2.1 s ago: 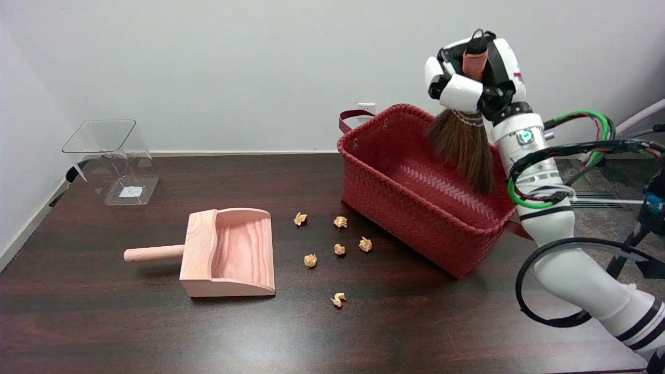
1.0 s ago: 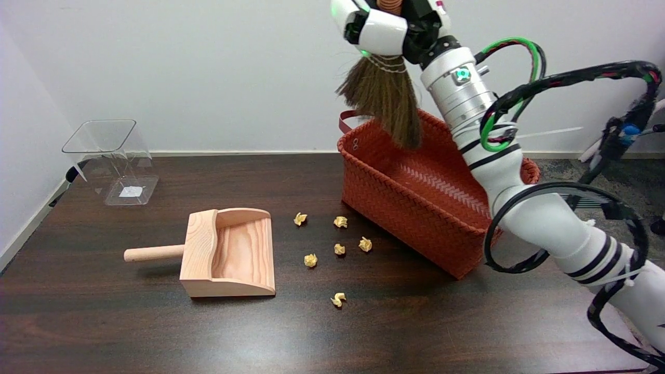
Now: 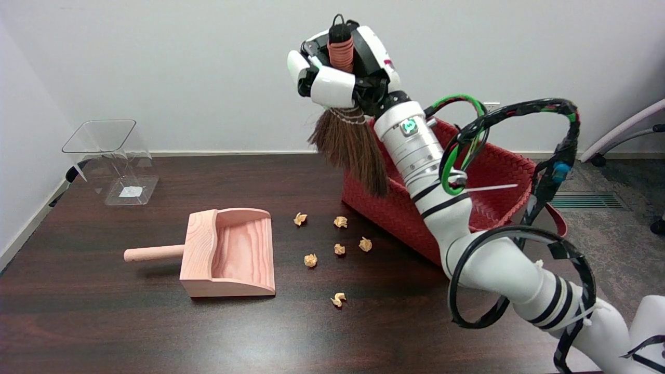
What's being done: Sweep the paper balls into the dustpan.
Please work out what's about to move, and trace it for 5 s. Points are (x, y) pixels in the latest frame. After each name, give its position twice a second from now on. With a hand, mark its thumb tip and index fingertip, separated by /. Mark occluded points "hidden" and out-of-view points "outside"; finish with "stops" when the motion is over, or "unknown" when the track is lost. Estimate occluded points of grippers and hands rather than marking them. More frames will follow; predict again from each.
brown hand broom: (347, 114) (350, 136) (353, 158) (356, 178) (357, 191) (358, 191) (359, 188) (354, 197) (343, 206) (320, 210) (293, 215)
crumpled yellow paper ball: (365, 244) (365, 244) (365, 244) (365, 244) (365, 244) (365, 244) (365, 244) hidden (365, 244) hidden (293, 264)
crumpled yellow paper ball: (339, 249) (339, 249) (339, 249) (339, 249) (339, 249) (339, 249) (339, 249) (339, 249) (338, 250) (334, 250) (285, 259)
crumpled yellow paper ball: (311, 260) (311, 260) (311, 260) (311, 260) (311, 260) (311, 260) (311, 260) (311, 260) (311, 260) (311, 260) (282, 269)
white robot hand: (294, 55)/(311, 50) (299, 77)/(315, 73) (304, 100)/(320, 95) (310, 121)/(325, 116) (314, 133)/(328, 129) (316, 133)/(330, 130) (314, 138)/(328, 133) (306, 152)/(320, 146) (295, 160)/(309, 154) (273, 161)/(289, 157) (246, 158)/(263, 155)

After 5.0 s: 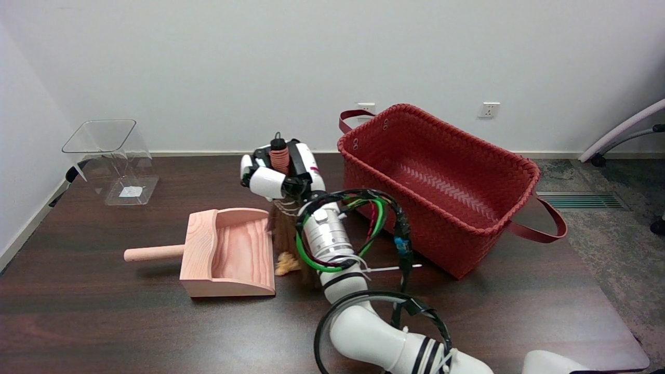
brown hand broom: (293, 215) (257, 209) (241, 192) (249, 164) (272, 172) (286, 186) (292, 197) (279, 209) (253, 213) (237, 205) (245, 191)
crumpled yellow paper ball: hidden hidden hidden (281, 237) (281, 237) (281, 237) (281, 237) (274, 244) hidden (216, 272) (216, 272)
crumpled yellow paper ball: (293, 264) (259, 271) (258, 269) (259, 268) (259, 268) (259, 268) (259, 268) (259, 268) hidden (233, 276) (233, 276)
crumpled yellow paper ball: (285, 259) (247, 266) (247, 266) (247, 266) (247, 266) (247, 266) (247, 266) (247, 266) hidden (221, 274) (221, 274)
crumpled yellow paper ball: (282, 269) (255, 277) (255, 277) (255, 277) (255, 277) (255, 277) (255, 277) (255, 277) (235, 277) (226, 276) (226, 276)
white robot hand: (246, 158)/(263, 155) (211, 144)/(229, 142) (190, 125)/(208, 122) (189, 116)/(205, 109) (217, 133)/(231, 126) (233, 145)/(246, 139) (242, 152)/(255, 146) (231, 152)/(247, 150) (214, 144)/(230, 145) (196, 135)/(213, 135) (193, 140)/(208, 135)

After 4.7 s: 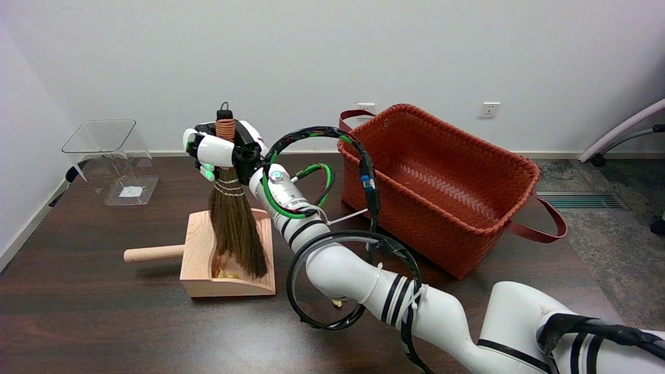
brown hand broom: (235, 199) (253, 186) (291, 184) (336, 191) (349, 210) (359, 231) (329, 234) (295, 235) (264, 232) (249, 228) (242, 219)
crumpled yellow paper ball: hidden hidden (303, 222) (339, 229) (345, 235) (349, 242) hidden hidden hidden hidden hidden
twisted yellow paper ball: (338, 299) (338, 299) (338, 299) (338, 299) (338, 299) (338, 299) hidden hidden (278, 302) (261, 302) (255, 300)
white robot hand: (189, 132)/(206, 131) (195, 145)/(209, 137) (238, 144)/(253, 137) (287, 145)/(301, 139) (302, 164)/(317, 159) (313, 184)/(327, 180) (280, 185)/(295, 182) (246, 183)/(261, 180) (216, 177)/(231, 174) (200, 168)/(216, 166) (189, 157)/(206, 155)

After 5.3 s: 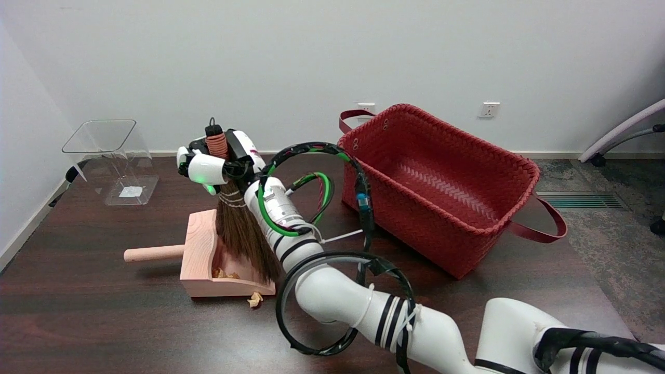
brown hand broom: (237, 208) (245, 196) (259, 198) (273, 208) (279, 232) (274, 260) (271, 269) (267, 279) (254, 290) (240, 288) (240, 280)
twisted yellow paper ball: (255, 300) (255, 300) (255, 300) (255, 300) (255, 300) (255, 300) hidden hidden (275, 299) stops
white robot hand: (183, 151)/(199, 146) (184, 145)/(200, 140) (196, 149)/(212, 143) (211, 156)/(229, 151) (221, 177)/(239, 169) (211, 206)/(229, 197) (203, 216)/(221, 207) (196, 226)/(213, 217) (184, 235)/(202, 227) (176, 230)/(193, 222) (185, 215)/(202, 209)

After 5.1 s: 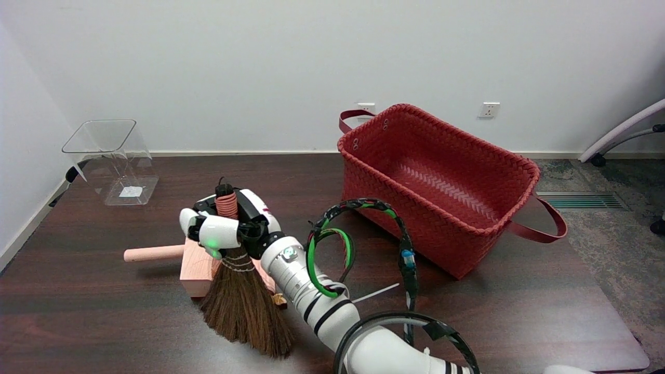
brown hand broom: (241, 278) (259, 270) (283, 258) (306, 245) (295, 230) (284, 215) (274, 197) (274, 173) (289, 154) (314, 149) (334, 160)
twisted yellow paper ball: (279, 299) hidden hidden hidden hidden hidden hidden (313, 256) stops
white robot hand: (187, 212)/(205, 207) (211, 206)/(229, 201) (235, 195)/(253, 190) (260, 184)/(276, 179) (244, 171)/(260, 165) (228, 159)/(244, 152) (212, 143)/(229, 136) (210, 123)/(227, 116) (233, 110)/(248, 103) (265, 105)/(278, 100) (291, 114)/(303, 109)

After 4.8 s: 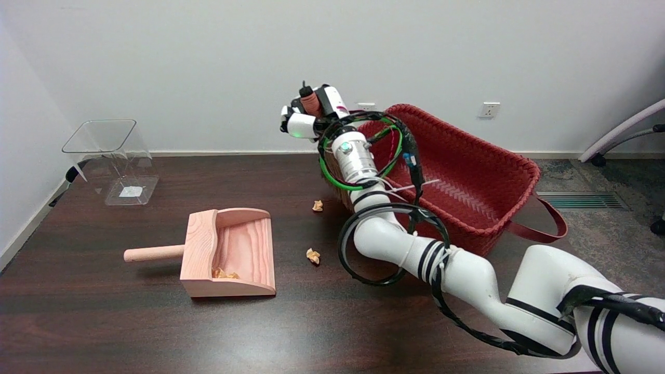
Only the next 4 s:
brown hand broom: (331, 155) (339, 168) (318, 188) (297, 207) (278, 207) (259, 203) (240, 198) (242, 186) (253, 159)
crumpled yellow paper ball: (318, 206) (318, 206) (299, 217) (279, 228) (260, 240) (241, 251) (222, 262) stops
twisted yellow paper ball: (313, 256) (313, 256) hidden hidden hidden hidden (236, 270) stops
red woven basket: (439, 189) (451, 188) stops
white robot hand: (285, 109)/(297, 104) (299, 122)/(312, 117) (278, 132)/(292, 130) (258, 142)/(272, 143) (236, 141)/(251, 142) (214, 136)/(230, 137) (192, 132)/(209, 132) (187, 128)/(203, 124) (189, 110)/(204, 103)

